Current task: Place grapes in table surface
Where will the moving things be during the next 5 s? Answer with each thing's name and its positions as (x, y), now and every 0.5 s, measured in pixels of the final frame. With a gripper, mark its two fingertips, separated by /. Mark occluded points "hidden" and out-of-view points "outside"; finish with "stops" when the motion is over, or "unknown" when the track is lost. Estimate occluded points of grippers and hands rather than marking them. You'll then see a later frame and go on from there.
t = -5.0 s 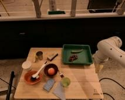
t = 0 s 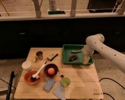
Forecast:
robot's right gripper: (85, 64)/(82, 52) (83, 63)/(81, 52) (81, 62)/(80, 51) (80, 62)/(79, 51) (80, 62)/(79, 51) (79, 60)/(76, 49) (78, 60)/(74, 50) (78, 60)/(73, 51) (79, 61)/(72, 52) (78, 62)/(72, 54) (77, 63)/(72, 57)

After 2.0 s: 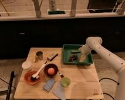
dark red grape bunch: (73, 58) (73, 58) (73, 58) (73, 58) (73, 58) (73, 58) (73, 58) (73, 58) (74, 58) (75, 59) (75, 61)
robot's right gripper: (80, 62)/(79, 51) (79, 60)/(76, 49) (78, 60)/(74, 50) (78, 60)/(73, 51) (79, 61)/(72, 52) (78, 62)/(72, 54) (77, 63)/(72, 57) (75, 59)/(74, 58) (75, 58)/(75, 57) (76, 55)/(75, 54) (76, 52)/(76, 52)

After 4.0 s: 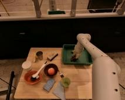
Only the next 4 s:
dark red grape bunch: (74, 58) (75, 59) (75, 61) (76, 62) (77, 64) (77, 65) (78, 67) (79, 68) (79, 70)
robot's right gripper: (75, 58)/(75, 57) (76, 55)/(75, 54) (76, 52)/(76, 52) (79, 54)/(79, 54) (81, 57)/(81, 56) (82, 60)/(81, 59) (81, 63)/(80, 62) (81, 66)/(81, 65) (82, 69)/(81, 69)

